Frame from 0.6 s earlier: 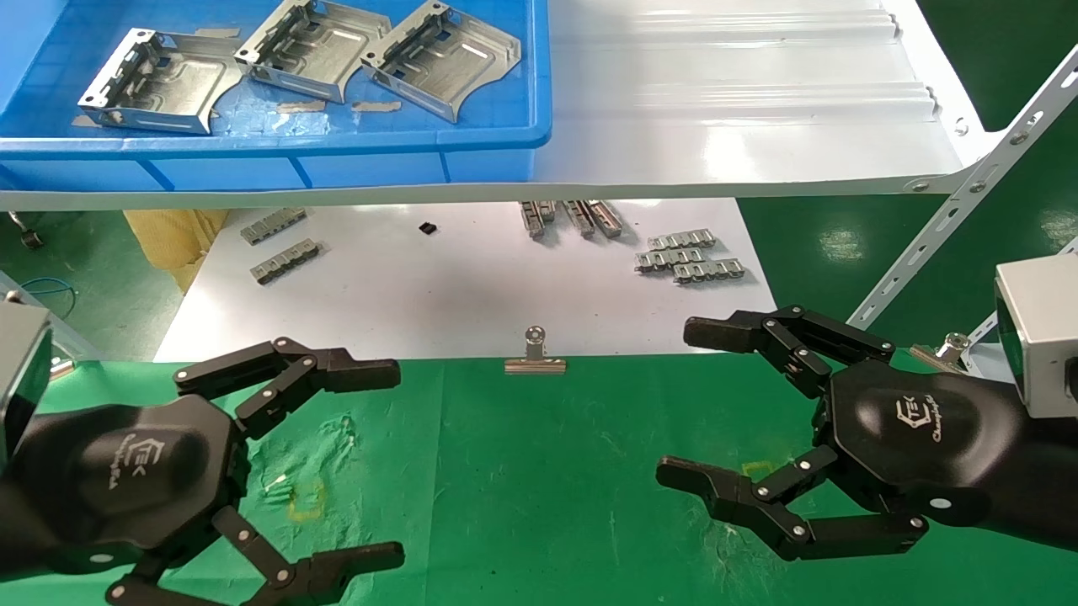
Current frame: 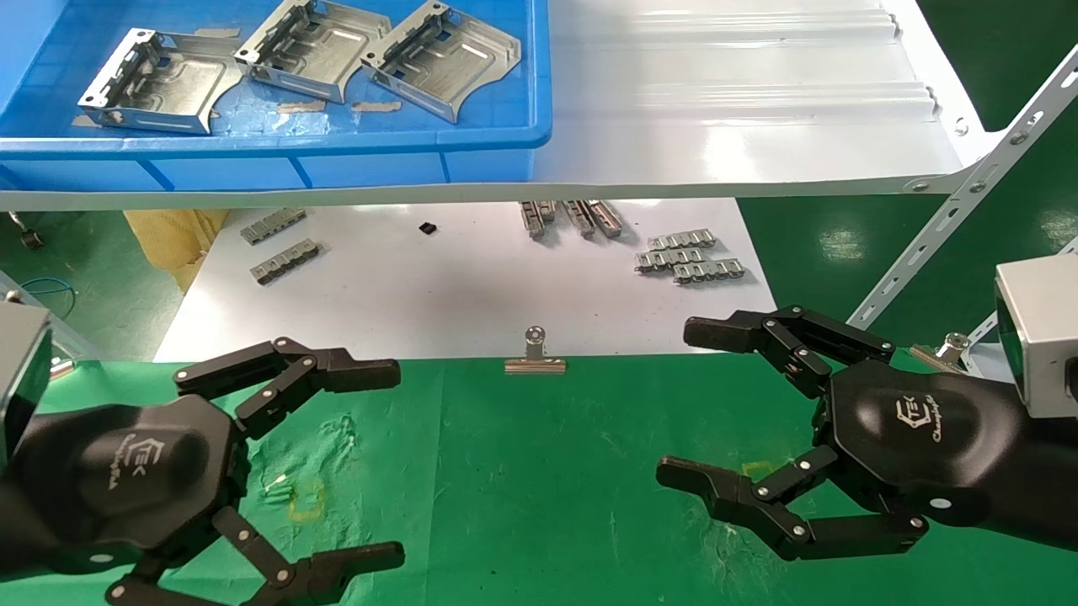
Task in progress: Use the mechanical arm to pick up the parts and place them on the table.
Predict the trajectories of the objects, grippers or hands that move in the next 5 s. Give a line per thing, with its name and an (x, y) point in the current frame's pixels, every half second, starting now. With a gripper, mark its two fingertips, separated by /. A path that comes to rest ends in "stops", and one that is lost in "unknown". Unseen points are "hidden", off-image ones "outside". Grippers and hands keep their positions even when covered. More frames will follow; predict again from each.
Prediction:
stamped metal bracket: (163, 81) (163, 81) (163, 81) (163, 81) (163, 81) (163, 81) (163, 81) (157, 68) (146, 46) (203, 76) (306, 141)
left gripper: (399, 372)/(404, 554) (371, 238)/(401, 372) (344, 104)/(398, 190) (286, 83)/(322, 143) (228, 62)/(247, 96) (170, 40)/(172, 49) (159, 62)/(169, 69) (146, 54)/(157, 64) (131, 26)/(137, 42) (191, 33)/(199, 50) (303, 62)/(314, 77)
right gripper: (684, 332)/(657, 471) (674, 338)/(649, 457) (664, 345)/(642, 443) (657, 358)/(642, 426) (651, 371)/(643, 410) (645, 384)/(643, 394) stops

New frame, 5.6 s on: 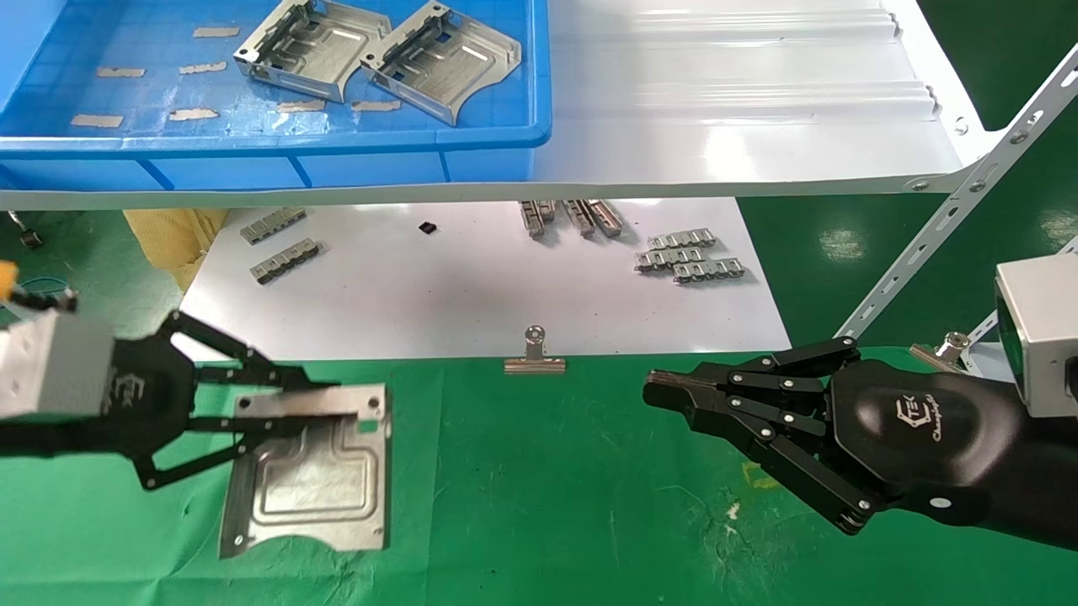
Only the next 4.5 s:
stamped metal bracket: (308, 468) (294, 509) stops
left gripper: (342, 385)/(349, 416) (320, 441)/(320, 466) (320, 442)/(320, 473) (321, 439)/(321, 476) (332, 428)/(334, 486) (353, 409)/(357, 502) (373, 391)/(380, 518) (386, 381)/(394, 532) (393, 378)/(399, 546) (400, 376)/(404, 560)
right gripper: (645, 384)/(643, 394) (645, 384)/(643, 394) (645, 384)/(643, 394) (645, 384)/(643, 394) (649, 376)/(643, 403) (656, 362)/(643, 421) (664, 348)/(643, 438) (671, 340)/(646, 451) (677, 336)/(651, 461) (683, 332)/(657, 471)

